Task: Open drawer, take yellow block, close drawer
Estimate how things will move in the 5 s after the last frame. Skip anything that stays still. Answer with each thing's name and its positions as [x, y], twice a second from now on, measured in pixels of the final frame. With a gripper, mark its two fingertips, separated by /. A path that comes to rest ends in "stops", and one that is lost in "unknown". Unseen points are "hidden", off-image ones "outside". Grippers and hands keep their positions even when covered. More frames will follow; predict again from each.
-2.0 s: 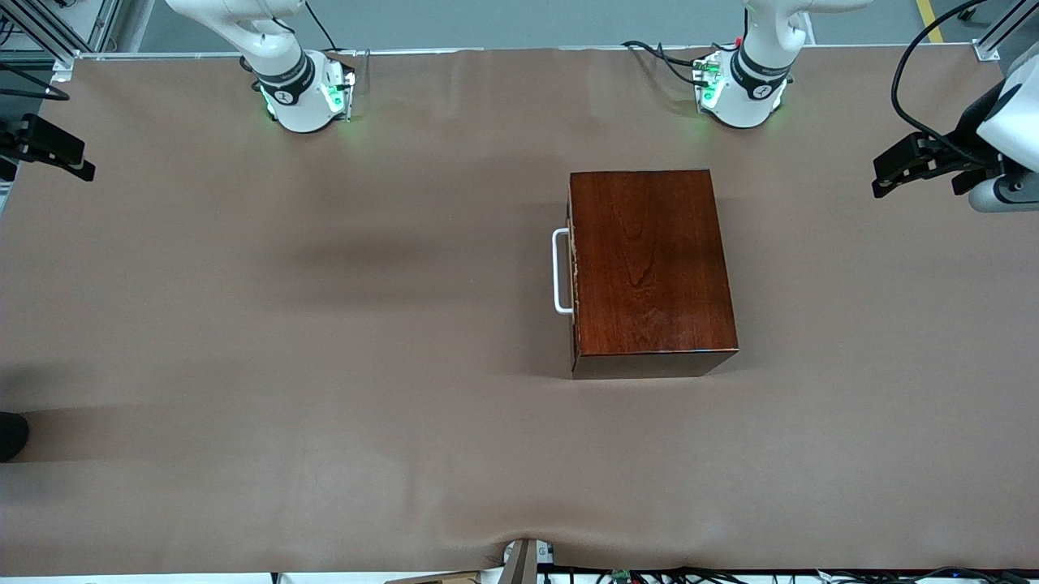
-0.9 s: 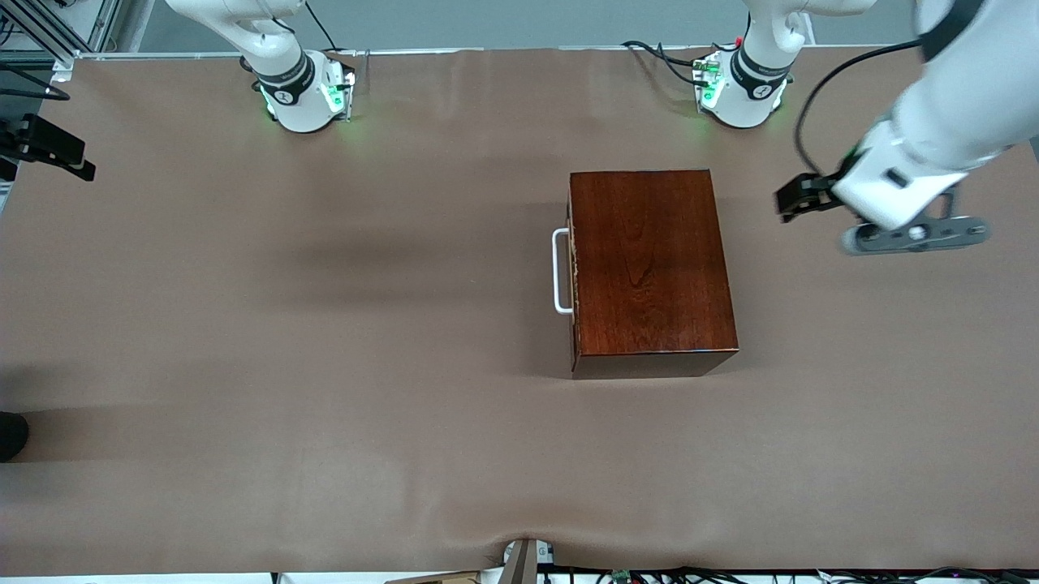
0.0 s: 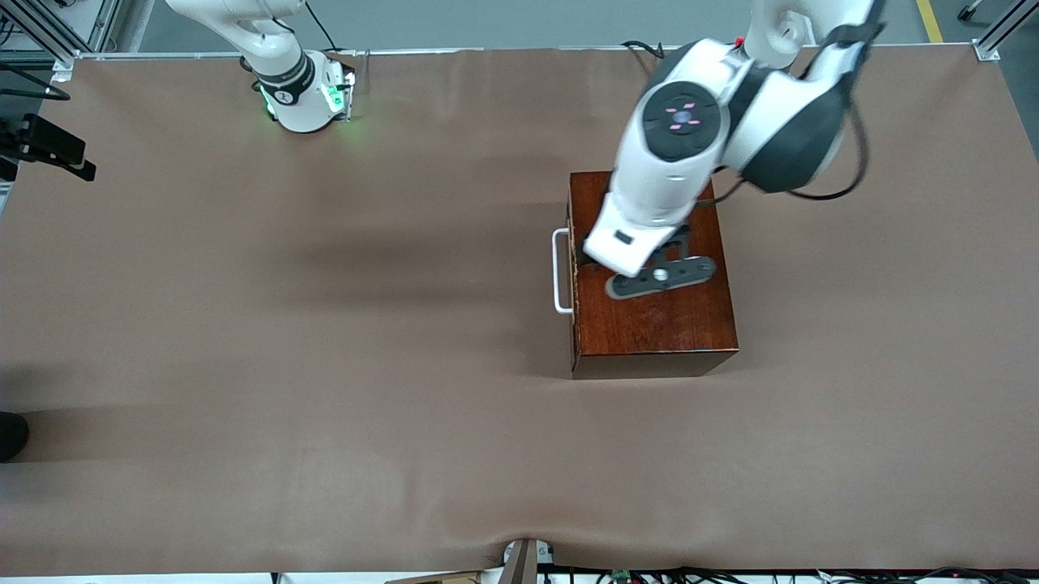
wooden drawer with white handle: [640, 273] [640, 273] [640, 273] [640, 273] [640, 273] [640, 273] [640, 273] [640, 273] [633, 273] [614, 273] [593, 273]
robot's left gripper: [597, 265]/[653, 253] [511, 286]/[562, 271] [492, 290]/[539, 278] [505, 288]/[551, 275] [511, 287]/[555, 274] [513, 287]/[557, 274] [517, 281]/[560, 267] [513, 283]/[557, 269] [505, 287]/[549, 272] [491, 287]/[534, 273] [465, 282]/[510, 271]

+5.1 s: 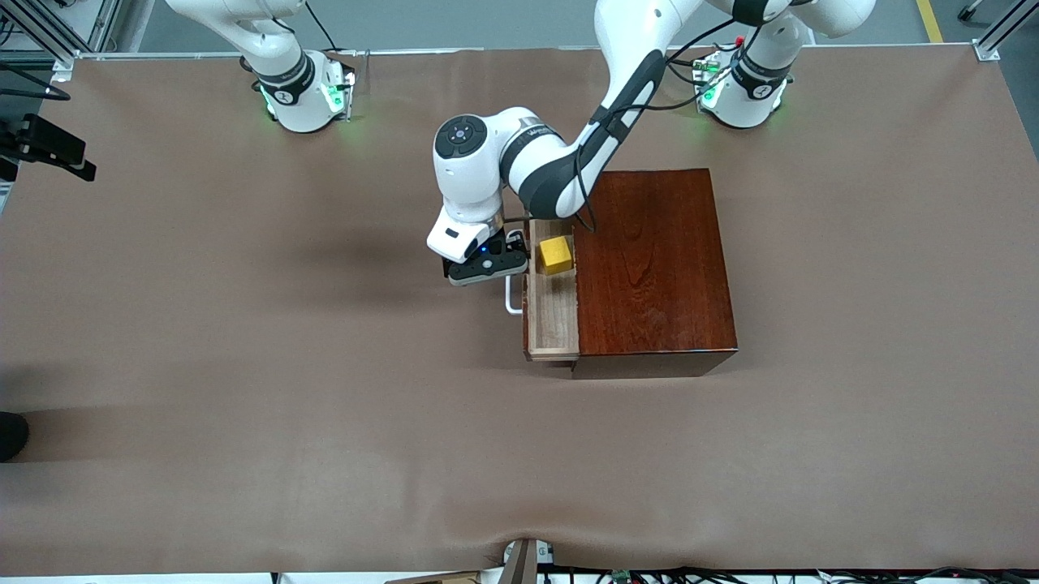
wooden drawer with white handle: [591, 273] [571, 273] [555, 273] stops
yellow block: [555, 255] [535, 255] [519, 255] stops
robot's left gripper: [463, 282]/[508, 272] [442, 279]/[487, 272] [428, 278]/[474, 272] [425, 277]/[471, 272] [427, 275]/[473, 269] [427, 267]/[475, 260] [474, 278]/[527, 264] [579, 298]/[635, 281] [652, 296]/[713, 281] [718, 284]/[783, 278] [827, 270]/[895, 268]
robot's right gripper: [16, 174]/[90, 174] [9, 176]/[82, 177] [10, 179]/[82, 179] [6, 179]/[79, 180] outside/[70, 190] outside/[66, 234] [45, 269]/[107, 274] [178, 271]/[229, 294] [332, 240]/[372, 277] [435, 235]/[459, 280] [492, 242]/[505, 287]

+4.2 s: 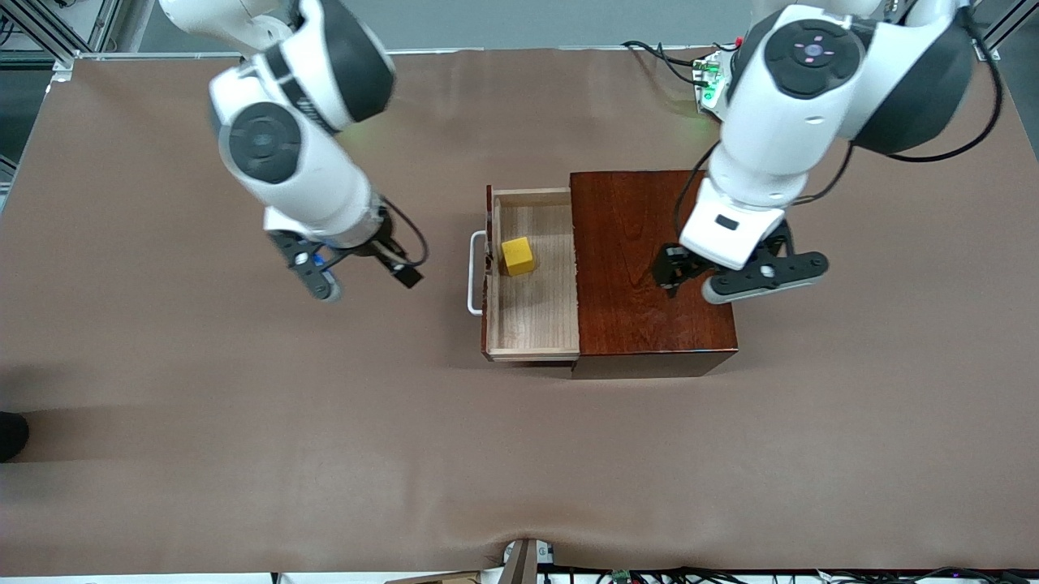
yellow block: [518, 255] [518, 255] [518, 255] [518, 255] [521, 257] [523, 261] [486, 286] [412, 323] [322, 327] [255, 318] [219, 312]
robot's left gripper: [670, 293]/[731, 280] [756, 281]/[824, 278] [850, 267]/[918, 265] [852, 249]/[922, 253] [881, 222]/[953, 226] [886, 215]/[958, 218] [856, 225]/[924, 221] [782, 235]/[845, 219] [678, 256]/[732, 230] [565, 260]/[609, 227] [498, 259]/[531, 222]
robot's right gripper: [375, 232]/[410, 273] [463, 242]/[480, 287] [502, 235]/[514, 279] [504, 227]/[518, 270] [516, 241]/[524, 265] [521, 240]/[529, 265] [487, 264]/[496, 291] [404, 307]/[417, 334] [311, 312]/[330, 335] [235, 304]/[257, 323] [196, 296]/[220, 310]

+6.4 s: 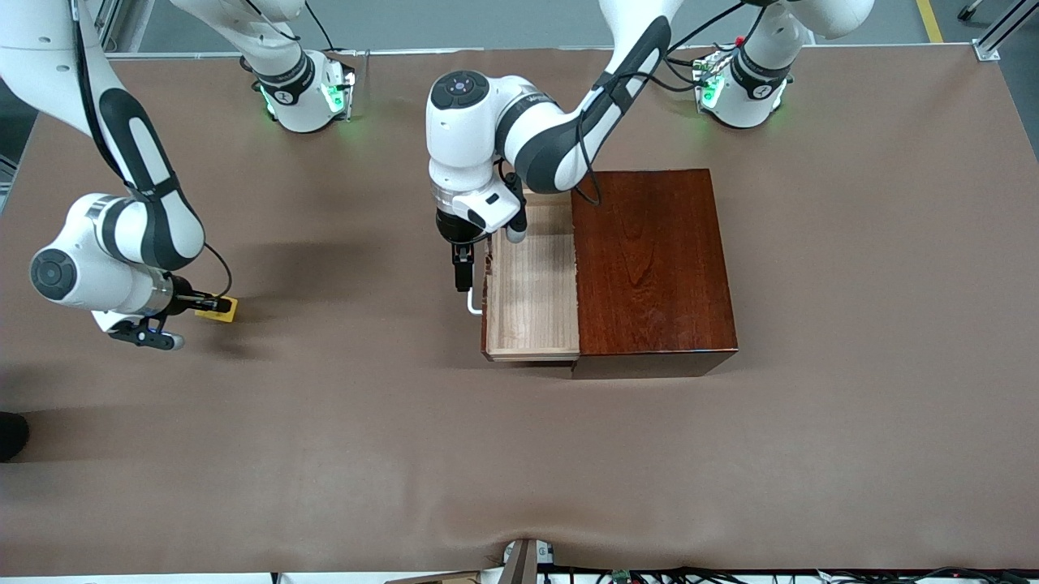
wooden drawer with white handle: [554, 273] [554, 273] [558, 272] [566, 271] [603, 273] [622, 273] [640, 273] stops
robot's left gripper: [462, 289]/[460, 250] [463, 290]/[466, 251] [482, 294]/[484, 252] [489, 291]/[490, 249] [528, 293]/[527, 249] [566, 295]/[563, 250] [564, 291]/[562, 245] [554, 263]/[560, 213] [661, 290]/[675, 234] [804, 296]/[821, 238] [912, 246]/[938, 194]
robot's right gripper: [198, 297]/[221, 302] [192, 295]/[231, 303] [156, 300]/[200, 308] [102, 291]/[153, 299] [59, 253]/[122, 257] [39, 188]/[111, 189] [52, 193]/[120, 195] [31, 190]/[105, 192] stops

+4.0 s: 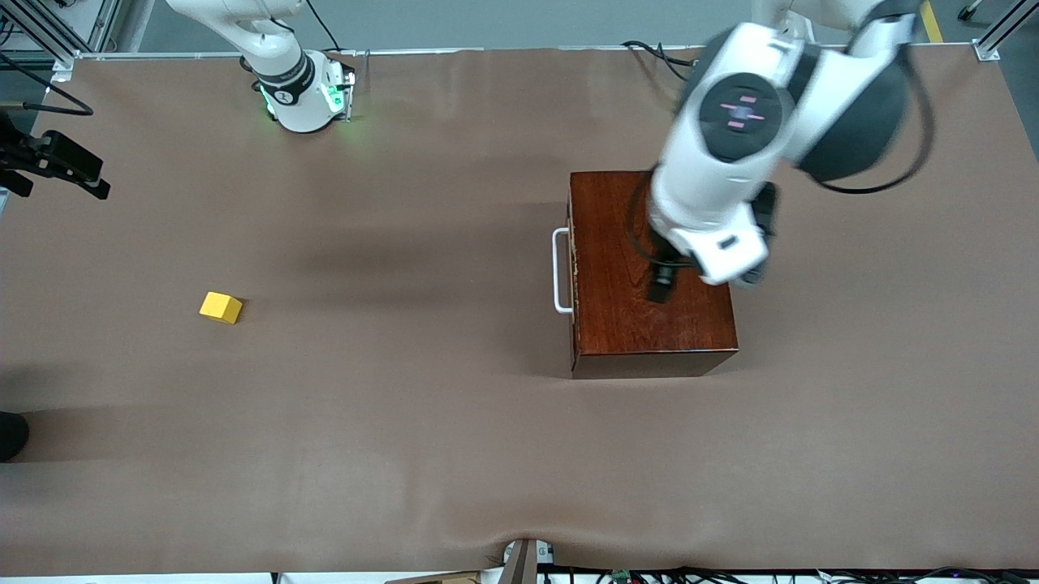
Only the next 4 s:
robot's left gripper: [653, 289]/[667, 233] [793, 296]/[810, 238] [908, 250]/[933, 198] [927, 207]/[972, 170] [905, 192]/[970, 180] [893, 179]/[966, 180] [899, 180]/[973, 180] [879, 181]/[953, 184] [873, 185]/[944, 188]

